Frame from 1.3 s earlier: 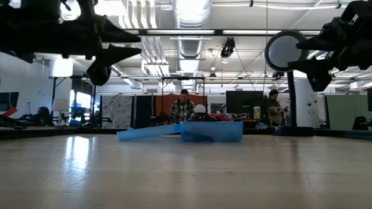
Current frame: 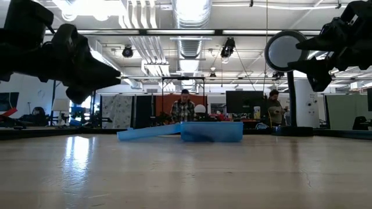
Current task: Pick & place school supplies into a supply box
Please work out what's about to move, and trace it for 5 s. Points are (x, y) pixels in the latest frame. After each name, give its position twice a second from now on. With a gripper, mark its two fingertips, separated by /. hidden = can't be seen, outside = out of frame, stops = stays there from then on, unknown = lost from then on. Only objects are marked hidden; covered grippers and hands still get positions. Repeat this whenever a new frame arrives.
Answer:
robot's left gripper: (122, 79)/(122, 73) (119, 74)/(118, 68) (105, 30)/(103, 22) (98, 42)/(97, 35) (98, 62)/(98, 56) (99, 64)/(99, 59) stops

